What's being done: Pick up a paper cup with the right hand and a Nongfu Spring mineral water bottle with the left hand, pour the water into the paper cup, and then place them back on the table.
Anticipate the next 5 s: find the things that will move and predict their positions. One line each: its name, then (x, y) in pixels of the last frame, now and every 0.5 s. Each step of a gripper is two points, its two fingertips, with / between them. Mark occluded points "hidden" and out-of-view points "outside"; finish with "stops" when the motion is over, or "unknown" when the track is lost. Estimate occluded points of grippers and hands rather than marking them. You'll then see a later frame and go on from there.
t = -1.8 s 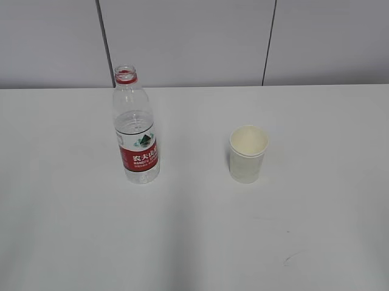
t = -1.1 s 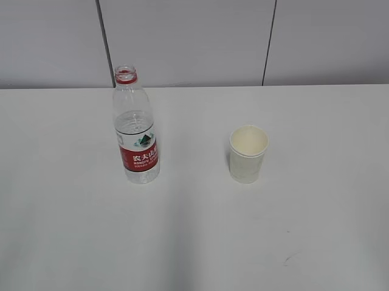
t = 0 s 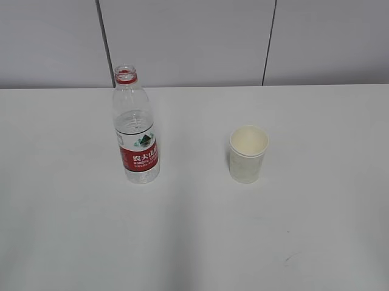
robot's right gripper: outside outside outside outside outside outside (367, 115)/outside (338, 133)/(374, 122) (330, 131)/(366, 118) (325, 129)/(360, 116) (312, 129)/(345, 113)

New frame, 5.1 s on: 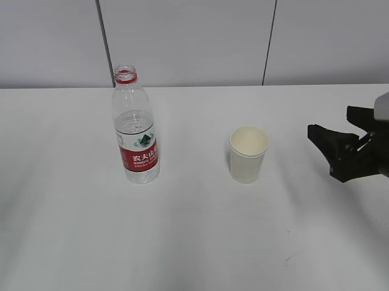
white paper cup: (247, 154) (247, 154) (247, 154) (247, 154) (247, 154) (247, 154) (244, 153) (240, 153) (239, 152) stops
robot's left gripper: outside outside (6, 120)/(37, 127) (24, 128)/(53, 136) (28, 133)/(57, 141) (28, 133)/(57, 141) (28, 135)/(57, 142) (34, 147)/(62, 155) (46, 148)/(72, 158) (57, 148)/(82, 160) (91, 153)/(112, 166)
robot's right gripper: (312, 129)/(345, 113) (310, 124)/(343, 109) (305, 131)/(337, 115) (279, 166)/(304, 151) (262, 170)/(287, 152) (248, 175)/(269, 155) (237, 169)/(256, 147) (230, 172)/(247, 153) (230, 168)/(245, 150) (227, 169)/(240, 152) (227, 167)/(240, 150)

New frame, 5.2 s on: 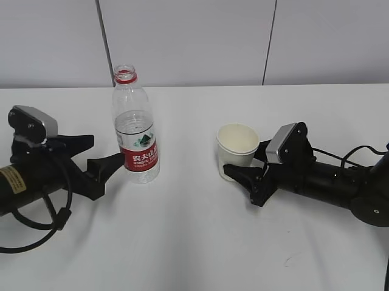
clear water bottle with red label: (136, 129) (136, 128) (134, 125) (133, 123) (127, 105) (126, 100) (127, 100) (127, 99) (126, 98) (125, 91) (127, 92)
white paper cup: (236, 152) (236, 152) (235, 152) (231, 148) (221, 151) (207, 155) (203, 149) (201, 144) (198, 146) (195, 148) (194, 149)
robot's left gripper: (98, 145)/(119, 157) (130, 139)/(151, 152) (133, 138)/(153, 149) (135, 138)/(151, 148) (127, 116)/(143, 127) (119, 108)/(135, 124) (118, 98)/(131, 117) (117, 93)/(128, 114) (115, 90)/(122, 113) (114, 80)/(121, 103) (115, 75)/(121, 99)
robot's right gripper: (227, 167)/(240, 150) (227, 167)/(240, 150) (227, 167)/(239, 151) (221, 163)/(233, 145) (217, 168)/(227, 148) (198, 175)/(207, 154) (197, 168)/(205, 147) (195, 161)/(204, 142) (194, 164)/(201, 144) (191, 166)/(198, 146) (191, 166)/(198, 146)

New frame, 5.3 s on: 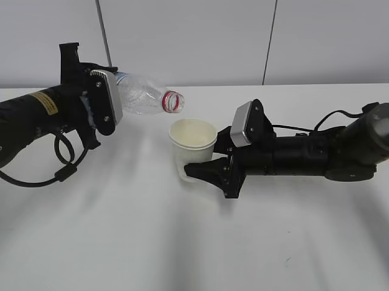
clear water bottle with red label: (128, 92) (129, 90) (130, 87) (131, 86) (131, 86) (131, 87) (130, 86) (129, 86) (129, 85) (130, 84) (137, 83)
white paper cup: (193, 150) (190, 152) (188, 154) (186, 158) (186, 158) (186, 158) (186, 158) (186, 158) (186, 159) (187, 156) (189, 150)
robot's left gripper: (115, 74)/(120, 98) (114, 72)/(118, 95) (115, 68)/(118, 92) (115, 64)/(118, 87) (115, 64)/(118, 87) (116, 64)/(118, 87) (114, 62)/(116, 85) (114, 61)/(116, 84) (114, 60)/(115, 83) (113, 59)/(116, 82) (118, 67)/(125, 90)
robot's right gripper: (188, 168)/(195, 148) (184, 171)/(191, 151) (183, 171)/(190, 150) (183, 175)/(189, 154) (183, 176)/(189, 154) (183, 176)/(189, 154) (183, 176)/(189, 154) (183, 176)/(189, 154) (184, 177)/(189, 155) (184, 173)/(190, 152) (184, 169)/(191, 148)

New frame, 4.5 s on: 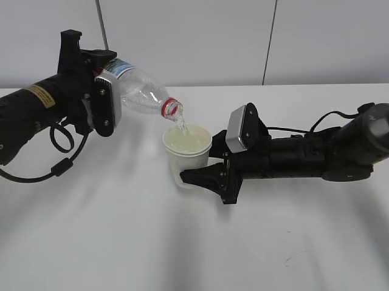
clear water bottle with red label: (129, 84) (137, 83) (133, 76) (129, 69) (141, 80) (150, 100) (154, 118) (155, 124) stops
white paper cup: (187, 156) (188, 151) (197, 135) (206, 120) (220, 108) (232, 117) (234, 119) (234, 120) (228, 128) (226, 131) (226, 131)
robot's left gripper: (113, 59)/(116, 82) (118, 67)/(125, 91) (112, 71)/(131, 87) (125, 85)/(144, 95) (143, 98)/(160, 109) (152, 113)/(168, 124) (155, 133)/(170, 144) (156, 137)/(171, 148) (155, 137)/(172, 149) (151, 137)/(172, 151) (128, 148)/(151, 161)
robot's right gripper: (184, 174)/(190, 152) (184, 169)/(191, 148) (185, 157)/(194, 137) (196, 134)/(209, 119) (210, 120)/(226, 108) (220, 128)/(237, 118) (222, 131)/(240, 121) (222, 131)/(240, 121) (221, 139)/(238, 128) (215, 145)/(238, 130) (225, 152)/(249, 138)

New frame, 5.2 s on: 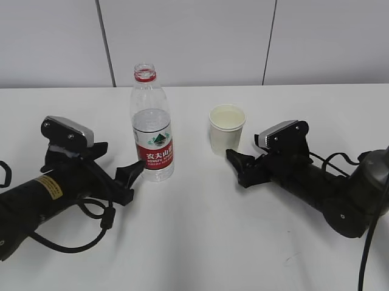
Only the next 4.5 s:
robot's left gripper: (113, 152)/(138, 164) (63, 142)/(92, 149) (39, 131)/(70, 136) (40, 114)/(69, 118) (18, 108)/(47, 110) (3, 104)/(34, 106) outside/(18, 122) outside/(10, 103) outside outside
robot's right gripper: (230, 153)/(254, 141) (269, 139)/(295, 133) (297, 133)/(325, 130) (295, 111)/(322, 109) (299, 94)/(327, 93) (311, 92)/(342, 90) (312, 86)/(343, 84) (326, 63)/(359, 61) (356, 78)/outside outside

